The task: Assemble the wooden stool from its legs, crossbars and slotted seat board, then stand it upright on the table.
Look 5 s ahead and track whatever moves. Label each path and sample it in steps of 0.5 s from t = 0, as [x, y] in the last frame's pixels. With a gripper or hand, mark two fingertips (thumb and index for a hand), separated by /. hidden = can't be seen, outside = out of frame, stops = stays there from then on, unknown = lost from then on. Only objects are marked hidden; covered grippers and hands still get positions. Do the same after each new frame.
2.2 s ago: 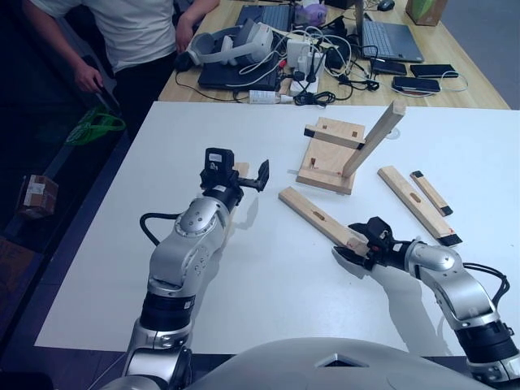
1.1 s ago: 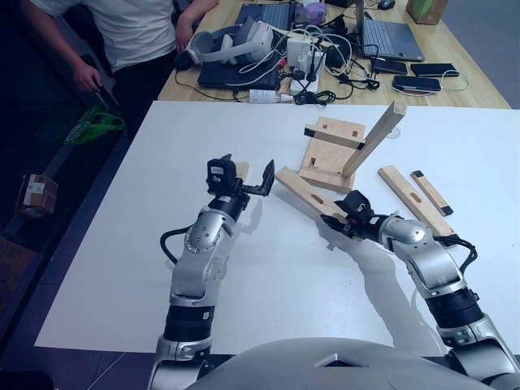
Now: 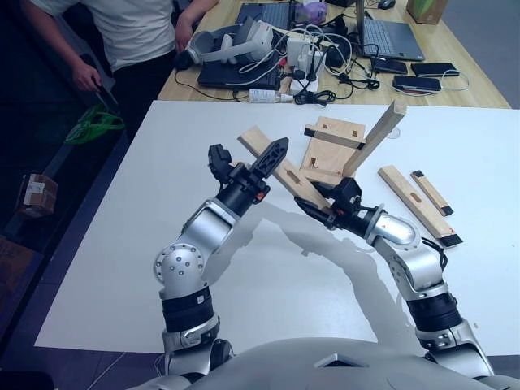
slotted wooden seat board: [331, 155] [331, 154] [331, 154] [331, 154] [331, 154] [331, 154] [331, 154] [327, 154] [297, 175] stops
long wooden stool leg: [375, 139] [375, 139] [375, 139] [375, 139] [375, 139] [375, 138] [375, 137] [369, 137] [352, 145] [350, 146] [349, 148]
short black-tipped wooden crossbar: [335, 136] [335, 136] [335, 136] [335, 136] [335, 136] [335, 136] [335, 136] [329, 136] [313, 163] [310, 163] [308, 163]
long wooden stool leg: [288, 173] [288, 167] [291, 170] [283, 143] [276, 116] [274, 117] [257, 101] [247, 94] [239, 102] [226, 110] [226, 112]
left gripper: [279, 153]/[288, 138] [275, 151]/[281, 142] [278, 153]/[284, 145] [267, 122]/[278, 117] [256, 92]/[272, 90] [258, 95]/[274, 92] [241, 80]/[257, 77] [232, 73]/[248, 70] [225, 81]/[240, 78] [210, 89]/[224, 85] [210, 90]/[224, 87]
right gripper: [294, 198]/[311, 182] [292, 195]/[310, 179] [292, 204]/[313, 180] [304, 195]/[325, 173] [315, 186]/[337, 167] [351, 155]/[376, 148] [368, 124]/[394, 128] [375, 117]/[392, 121] [357, 135]/[371, 134] [342, 202]/[357, 192] [335, 201]/[349, 193]

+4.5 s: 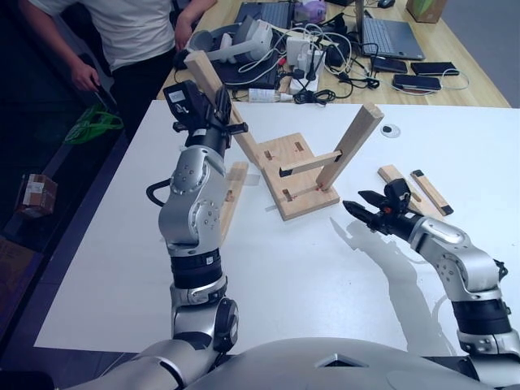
long wooden stool leg: [350, 146] [349, 148] [347, 149] [346, 149] [340, 152] [334, 155] [330, 157] [326, 159] [329, 157] stops
short black-tipped wooden crossbar: [310, 163] [308, 163] [306, 163] [304, 162] [299, 163] [292, 163] [287, 163] [284, 162] [287, 160] [290, 157] [289, 154]
long wooden stool leg: [226, 110] [226, 112] [226, 113] [229, 110] [231, 109] [234, 119] [239, 136] [243, 149] [246, 145] [249, 141] [248, 137]
left gripper: [210, 89]/[224, 85] [210, 90]/[224, 87] [210, 92]/[224, 89] [214, 89]/[229, 86] [218, 88]/[232, 85] [221, 100]/[236, 98] [225, 120]/[241, 118] [230, 136]/[247, 135] [238, 138]/[257, 138] [246, 140]/[267, 141] [246, 135]/[268, 137]
right gripper: [342, 202]/[357, 192] [335, 201]/[349, 193] [327, 200]/[341, 195] [323, 202]/[337, 198] [308, 198]/[321, 196] [307, 190]/[320, 188] [320, 180]/[334, 179] [331, 172]/[346, 172] [331, 170]/[346, 168] [331, 167]/[347, 165] [330, 162]/[347, 160]

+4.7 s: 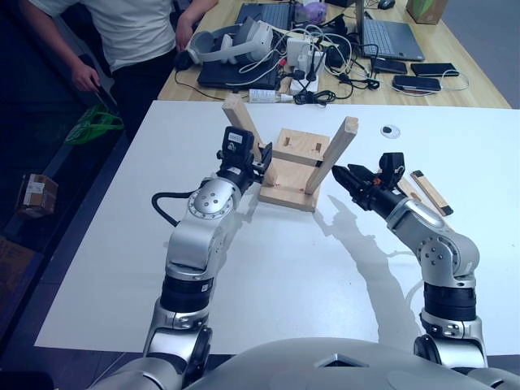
slotted wooden seat board: [295, 170] [291, 168] [286, 167] [284, 165] stops
long wooden stool leg: [332, 155] [328, 152] [323, 149] [321, 146] [323, 144] [324, 144] [323, 143] [321, 142] [318, 141] stops
short black-tipped wooden crossbar: [291, 156] [287, 153] [284, 150] [283, 147] [284, 145] [283, 145] [282, 145] [280, 145] [279, 145] stops
long wooden stool leg: [250, 139] [247, 136] [243, 132] [241, 130] [242, 129] [242, 130] [241, 131] [239, 134] [237, 136] [236, 138] [236, 141]
left gripper: [249, 141]/[271, 142] [244, 132]/[266, 133] [239, 124]/[261, 124] [234, 117]/[263, 119] [227, 110]/[269, 115] [224, 99]/[260, 100] [227, 96]/[249, 94] [226, 107]/[246, 106] [225, 119]/[244, 118] [191, 49]/[209, 49] [208, 32]/[226, 33]
right gripper: [331, 167]/[348, 164] [330, 160]/[346, 157] [328, 153]/[344, 150] [328, 147]/[344, 144] [330, 144]/[346, 141] [331, 144]/[348, 142] [332, 146]/[349, 145] [333, 149]/[350, 147] stops

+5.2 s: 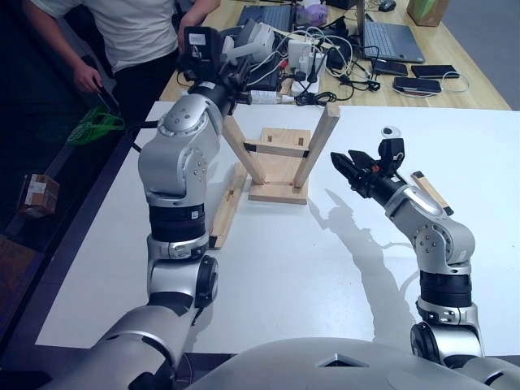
slotted wooden seat board: [281, 166] [278, 168] [276, 170] [276, 169] [275, 170] [275, 170] [275, 170] [277, 169] [278, 169] [289, 172] [294, 172]
long wooden stool leg: [317, 145] [308, 150] [301, 154] [303, 154] [301, 156] [299, 157] [300, 156] [301, 155] [304, 155] [332, 153] [341, 150]
short black-tipped wooden crossbar: [276, 149] [268, 152] [262, 155] [263, 154] [261, 156] [259, 157] [260, 156] [261, 155] [265, 155] [289, 161] [298, 160]
long wooden stool leg: [236, 142] [227, 142] [221, 142] [223, 141] [219, 141] [217, 142] [219, 141] [223, 138] [225, 140] [247, 151] [256, 154]
left gripper: [235, 54]/[253, 55] [241, 92]/[259, 92] [222, 94]/[240, 94] [136, 0]/[152, 0] [185, 22]/[205, 23] [226, 44]/[248, 47] [226, 76]/[247, 82] [208, 112]/[225, 116] [164, 44]/[182, 42] [202, 136]/[220, 136] [228, 146]/[245, 149]
right gripper: [331, 153]/[349, 150] [338, 143]/[355, 142] [344, 137]/[360, 137] [344, 140]/[361, 140] [345, 142]/[362, 143] [345, 145]/[362, 146] [344, 145]/[361, 146] [343, 145]/[361, 146] [343, 147]/[361, 147] [346, 152]/[363, 153] [347, 148]/[367, 148]

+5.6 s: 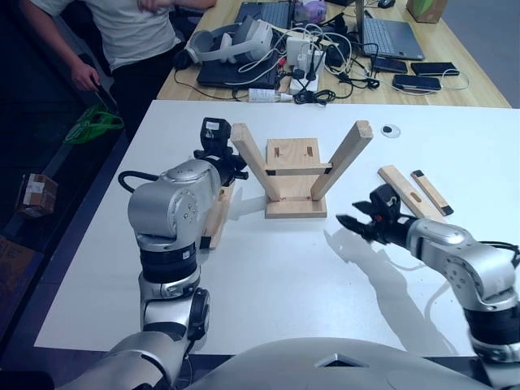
slotted wooden seat board: [294, 178] [293, 180] [292, 183] [291, 185] [318, 193] stops
long wooden stool leg: [342, 160] [342, 163] [341, 166] [341, 169] [377, 127] [377, 127] [377, 127] [377, 126] stops
short black-tipped wooden crossbar: [298, 170] [310, 163] [321, 155] [333, 148] [340, 127] [340, 127] [340, 127] [340, 126] stops
long wooden stool leg: [255, 162] [282, 148] [309, 134] [336, 120] [308, 109] stops
short black-tipped wooden crossbar: [431, 193] [431, 193] [431, 193] [431, 193] hidden [431, 193] [427, 195] [423, 180] [417, 106] [362, 94] [308, 82]
left gripper: [229, 149]/[245, 155] [240, 164]/[253, 169] [251, 178]/[261, 183] [262, 192]/[269, 197] [288, 151]/[301, 160] [228, 142]/[246, 145] [226, 143]/[244, 145] [222, 121]/[240, 123] [222, 42]/[239, 42] [266, 71]/[278, 57] [311, 99]/[316, 72]
right gripper: [336, 216]/[352, 204] [324, 207]/[339, 194] [311, 198]/[325, 183] [298, 188]/[312, 173] [345, 138]/[367, 128] [413, 171]/[421, 167] [427, 196]/[444, 190] [423, 189]/[434, 181] [417, 123]/[430, 113] [366, 114]/[378, 101] [314, 105]/[327, 89]
hand on the right: [151, 3]/[139, 10] [157, 21]/[151, 27] [164, 38]/[163, 43] [170, 55]/[175, 60] [170, 55]/[175, 60] [169, 55]/[174, 60] [169, 55]/[174, 60] [169, 54]/[174, 59] [168, 51]/[172, 56] [169, 53]/[174, 57] [171, 54]/[175, 59]

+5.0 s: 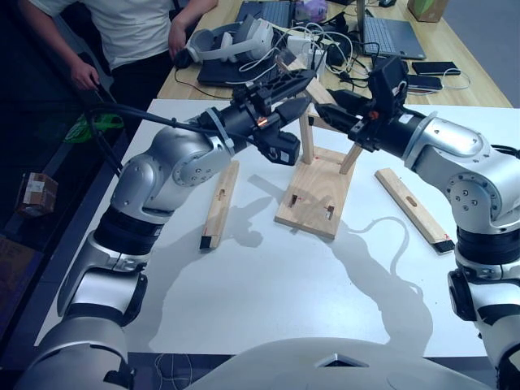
short black-tipped wooden crossbar: [308, 82] [301, 102] [299, 119] [299, 125] [297, 122] [232, 100] [198, 147] [194, 174] [257, 161] [251, 161] [245, 161]
left gripper: [311, 99]/[316, 72] [310, 113]/[314, 99] [311, 124]/[315, 118] [305, 128]/[309, 121] [300, 124]/[304, 116] [249, 92]/[258, 93] [197, 145]/[204, 143] [193, 170]/[199, 169] [257, 154]/[266, 158] [254, 156]/[262, 159] [250, 157]/[259, 160]
right gripper: [314, 105]/[327, 89] [308, 121]/[319, 107] [307, 133]/[319, 120] [315, 149]/[331, 132] [304, 149]/[327, 126] [325, 103]/[343, 99] [335, 150]/[349, 152] [326, 176]/[340, 175] [317, 127]/[339, 128] [299, 128]/[326, 127] [282, 130]/[313, 127]

